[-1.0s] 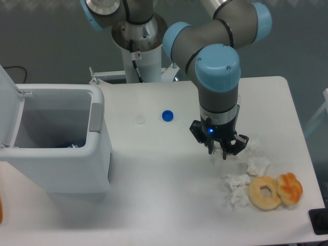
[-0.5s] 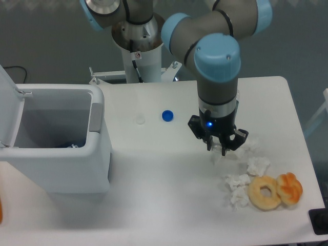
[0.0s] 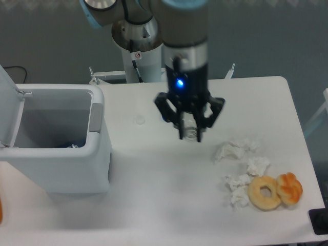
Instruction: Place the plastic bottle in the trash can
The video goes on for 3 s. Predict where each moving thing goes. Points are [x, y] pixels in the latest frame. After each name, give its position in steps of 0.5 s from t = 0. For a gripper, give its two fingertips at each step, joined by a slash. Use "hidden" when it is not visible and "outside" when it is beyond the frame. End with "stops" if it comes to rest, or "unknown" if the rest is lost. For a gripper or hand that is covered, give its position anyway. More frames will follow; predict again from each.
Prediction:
clear plastic bottle with green label: [194, 103] [130, 98] [83, 103] [50, 111] [69, 138] hidden hidden
gripper: [191, 136]/[191, 136] [135, 133]/[134, 133] [75, 132]/[72, 132] [47, 149]/[40, 149] [64, 144]/[16, 139] [108, 151]/[68, 145] [194, 156]/[162, 143]

